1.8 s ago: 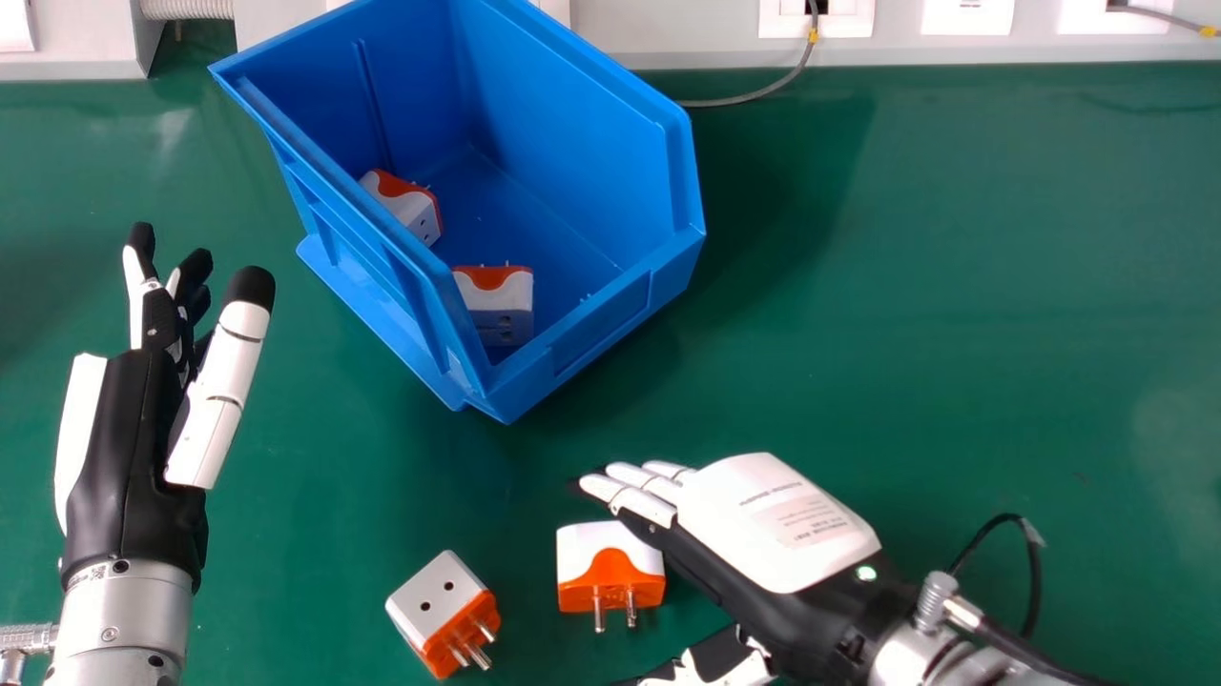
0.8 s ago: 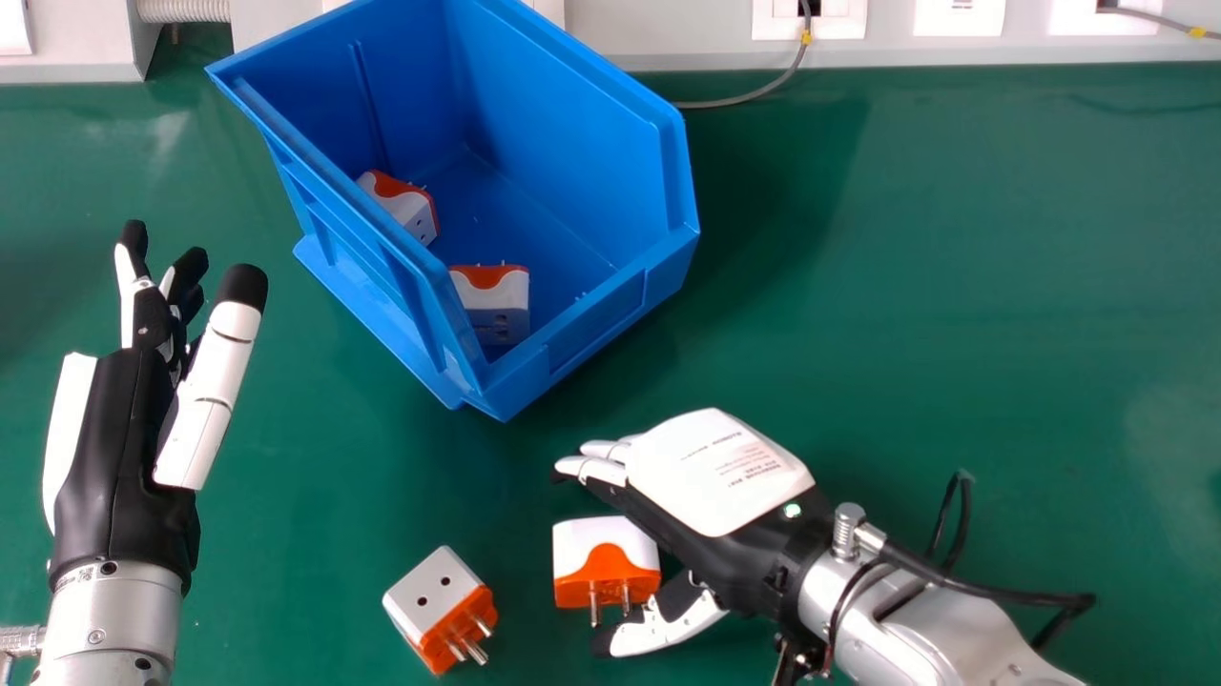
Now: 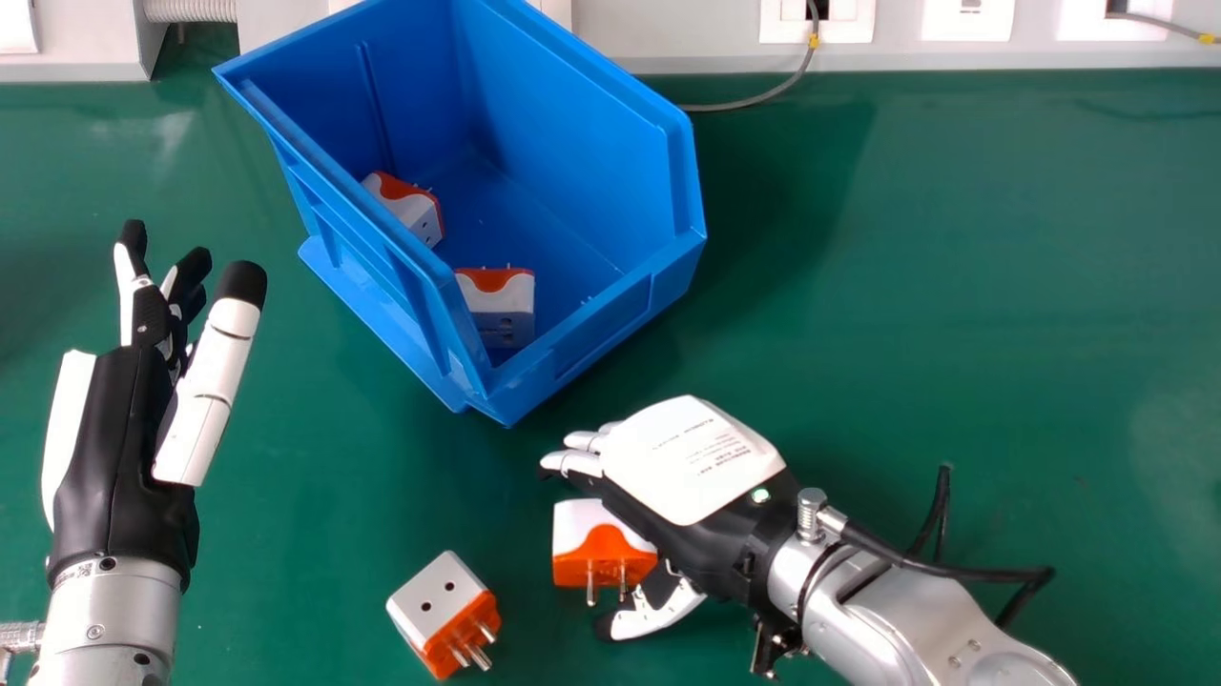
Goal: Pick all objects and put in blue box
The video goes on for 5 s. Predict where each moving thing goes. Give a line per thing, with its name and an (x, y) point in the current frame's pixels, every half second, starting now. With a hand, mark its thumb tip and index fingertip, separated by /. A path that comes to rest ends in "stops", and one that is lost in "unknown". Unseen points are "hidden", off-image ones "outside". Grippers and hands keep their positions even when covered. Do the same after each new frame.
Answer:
white and orange plug adapter: (605, 545) (605, 543) (617, 545) (651, 564) (693, 532) (685, 409) (595, 273) (506, 137) (485, 133) (500, 160) (523, 173)
right robot hand: (601, 627)/(542, 471) (609, 621)/(540, 488) (625, 629)/(569, 502) (651, 654)/(605, 522) (681, 627)/(644, 490) (667, 508)/(634, 367) (580, 372)/(544, 231) (492, 236)/(454, 95) (471, 221)/(433, 91) (496, 244)/(446, 114) (517, 259)/(467, 137)

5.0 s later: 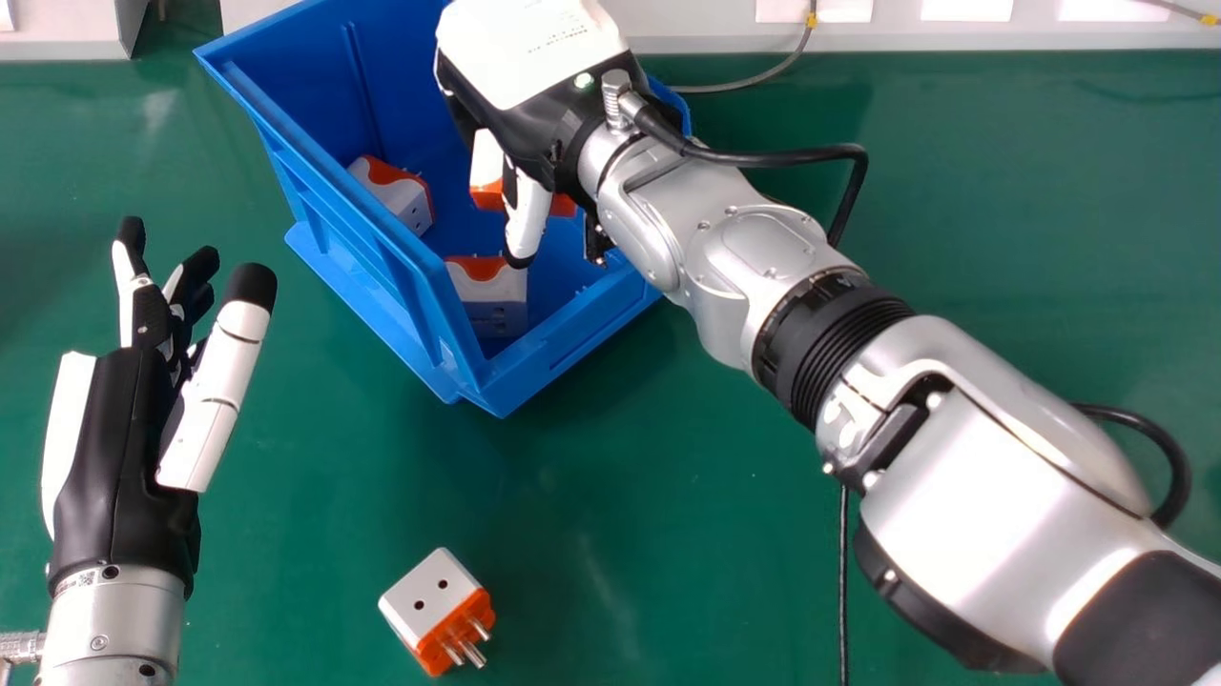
white and orange plug adapter: (523, 173) (527, 191) (530, 207) (533, 222) (536, 236) stops
white and orange plug adapter: (492, 305) (492, 305) (485, 300) (473, 292) (462, 284) stops
right robot hand: (517, 259)/(467, 137) (518, 271)/(473, 152) (498, 264)/(466, 122) (464, 245)/(450, 61) (429, 225)/(435, 0) (441, 185)/(511, 0) (610, 366)/(622, 59) (640, 539)/(587, 267) (638, 660)/(511, 438) (612, 684)/(384, 547) (579, 684)/(329, 573)

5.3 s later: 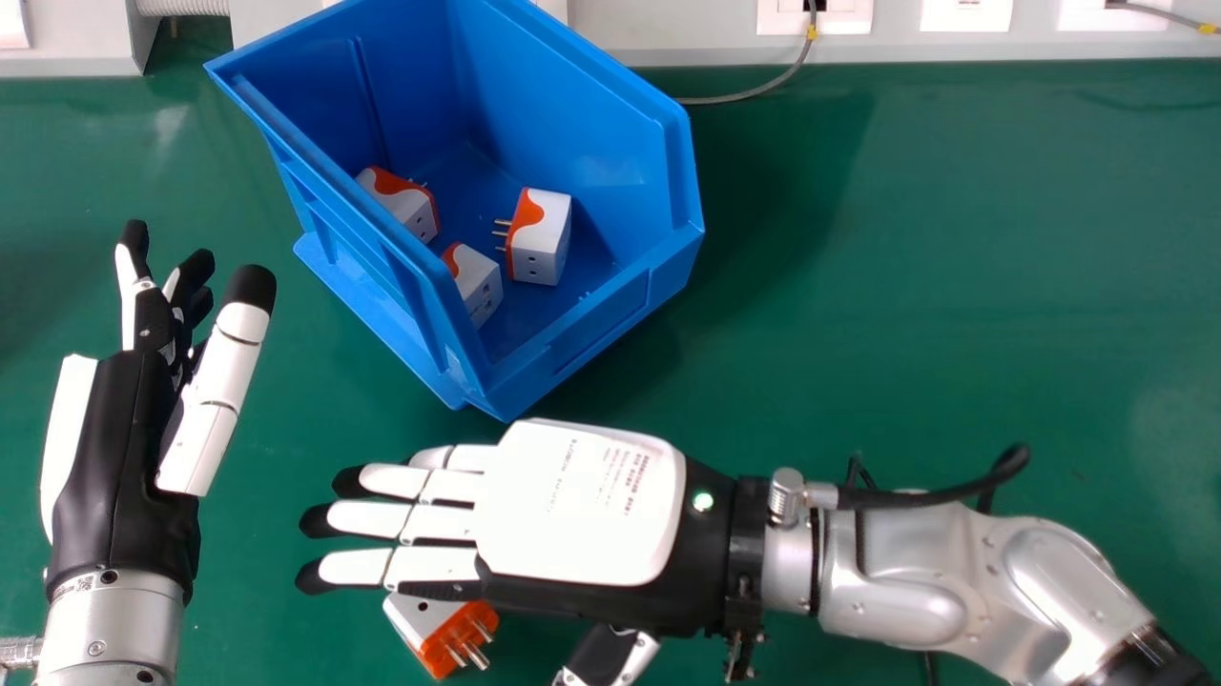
white and orange plug adapter: (443, 614) (443, 614) (443, 614) (440, 613) (434, 613) (445, 616) (450, 601) (457, 591) (471, 592) (482, 598) (485, 607)
left robot hand: (256, 274)/(135, 227) (255, 269)/(135, 223) (254, 264)/(135, 220) (253, 258)/(135, 216) (252, 253)/(134, 211) stops
right robot hand: (553, 684)/(303, 577) (542, 684)/(314, 586) (531, 684)/(325, 594) (515, 684)/(331, 595) (488, 684)/(320, 575) (493, 681)/(336, 579) (491, 662)/(385, 599) (508, 652)/(396, 588) (519, 657)/(410, 587) (527, 669)/(420, 592) (532, 682)/(415, 599)

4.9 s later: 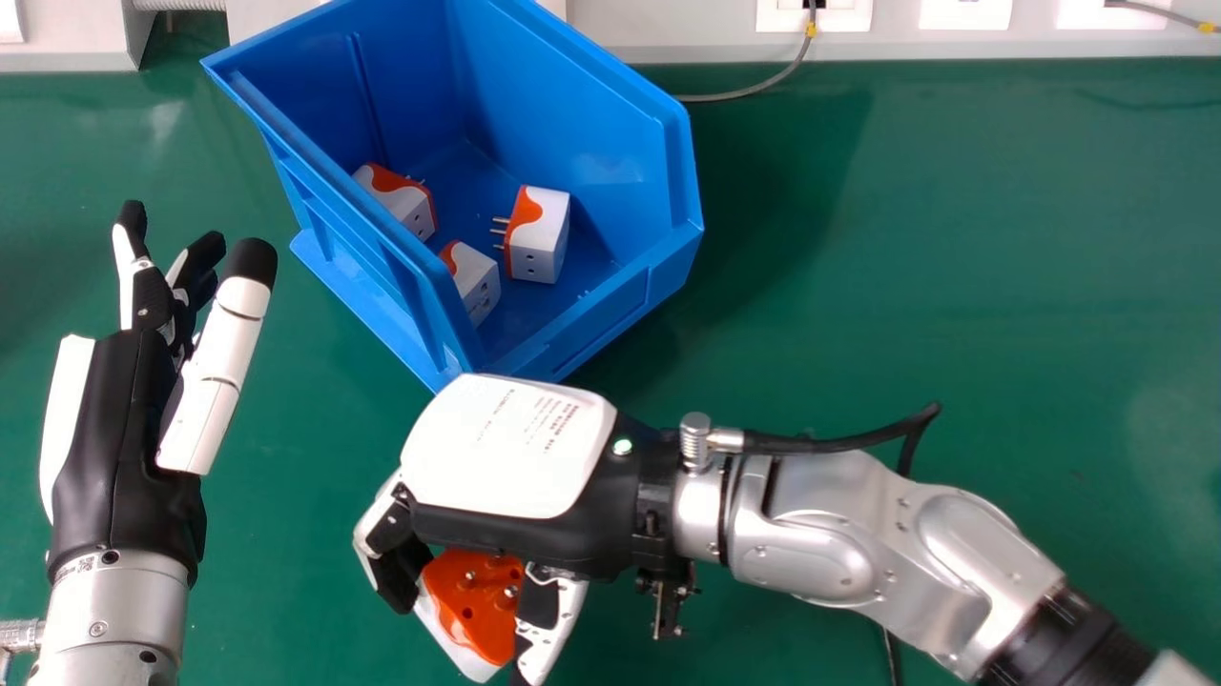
white and orange plug adapter: (473, 612) (530, 589) (604, 549) (698, 478) (662, 348) (556, 251) (502, 190) (491, 165) (480, 165) (483, 180) (483, 181)
right robot hand: (523, 684)/(404, 604) (570, 673)/(460, 577) (637, 637)/(540, 529) (723, 566)/(639, 450) (675, 436)/(597, 317) (562, 336)/(493, 218) (503, 271)/(440, 152) (485, 242)/(432, 125) (480, 240)/(421, 126) (485, 255)/(420, 140) (481, 249)/(408, 108)

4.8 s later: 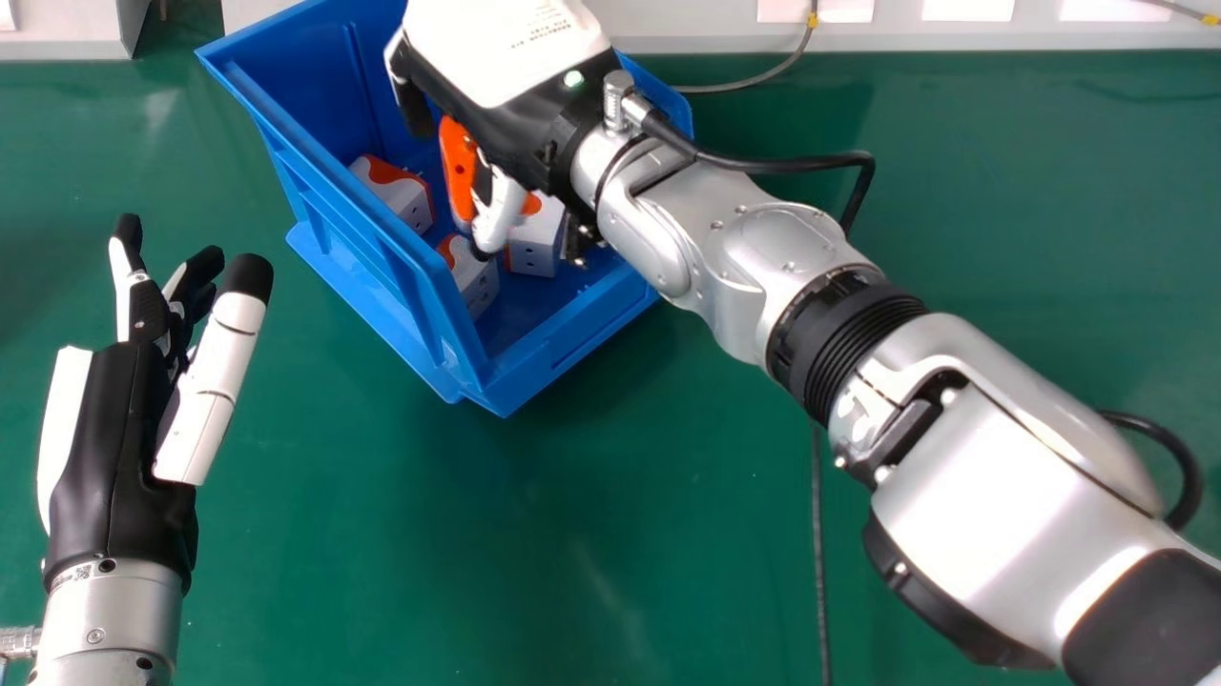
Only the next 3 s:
white and orange plug adapter: (483, 171) (485, 196) (470, 212) (467, 215) stops
left robot hand: (254, 263)/(130, 221) (258, 261)/(135, 219) (261, 256)/(140, 214) (255, 254)/(138, 215) (251, 252)/(139, 215) (252, 271)/(142, 225) (247, 313)/(137, 259)
right robot hand: (481, 250)/(422, 132) (481, 248)/(387, 72) (459, 229)/(397, 12) (508, 204)/(480, 0) (623, 261)/(671, 0) (739, 304)/(833, 127) (822, 329)/(888, 219)

